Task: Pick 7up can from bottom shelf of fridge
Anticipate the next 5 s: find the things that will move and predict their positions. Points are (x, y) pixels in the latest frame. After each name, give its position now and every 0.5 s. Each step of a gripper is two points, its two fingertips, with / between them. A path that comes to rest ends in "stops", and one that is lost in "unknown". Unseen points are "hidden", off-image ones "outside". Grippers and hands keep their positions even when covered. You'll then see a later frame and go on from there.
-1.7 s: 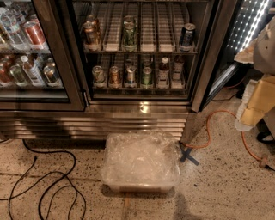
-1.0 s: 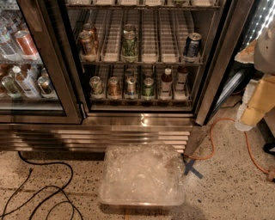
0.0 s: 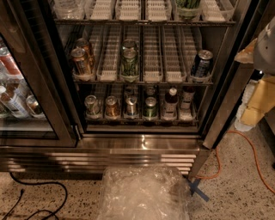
silver-green 7up can: (93, 107) (90, 118) (88, 126) (87, 131) stops
robot gripper: (239, 128)/(235, 58) (239, 128)/(235, 58) (239, 128)/(235, 58) (231, 133)/(230, 62) (207, 147)/(214, 72) (180, 168)/(195, 98) (164, 175)/(181, 108) (151, 175)/(169, 112) (141, 175)/(162, 114) (132, 175)/(156, 116) (126, 169)/(156, 118)

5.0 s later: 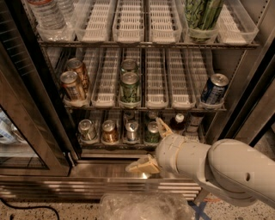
robot gripper: (126, 169)/(156, 118) (118, 167)/(151, 120) (102, 169)/(133, 121) (89, 172)/(118, 123) (87, 173)/(118, 125) (83, 173)/(115, 129) (78, 174)/(112, 133) (76, 175)/(110, 137) (76, 174)/(110, 138) (76, 173)/(110, 139) (77, 170)/(107, 140)

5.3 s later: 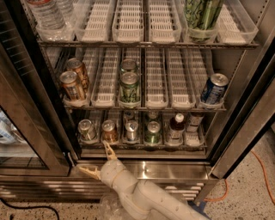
robot gripper: (78, 167)/(104, 141) (81, 161)/(99, 144) (81, 160)/(99, 144) (80, 162)/(100, 143) (79, 163)/(101, 143) (78, 158)/(100, 138) (78, 152)/(99, 134) (78, 147)/(98, 130) (76, 141)/(95, 126) (76, 137)/(93, 124) (76, 135)/(92, 123)

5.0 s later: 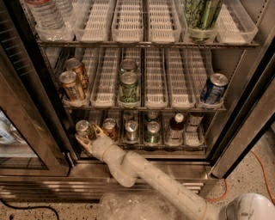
silver-green 7up can: (85, 131) (86, 131) (86, 130) (85, 129) (83, 126) (84, 124) (85, 124) (87, 130) (90, 135) (97, 140) (102, 146)
robot gripper: (76, 135)/(92, 123) (76, 135)/(92, 123) (76, 134)/(92, 122) (75, 133)/(92, 121) (74, 131)/(91, 118) (74, 129)/(91, 116) (75, 130)/(92, 116) (77, 137)/(93, 121) (80, 144)/(97, 127) (88, 151)/(102, 132) (93, 158)/(107, 137)

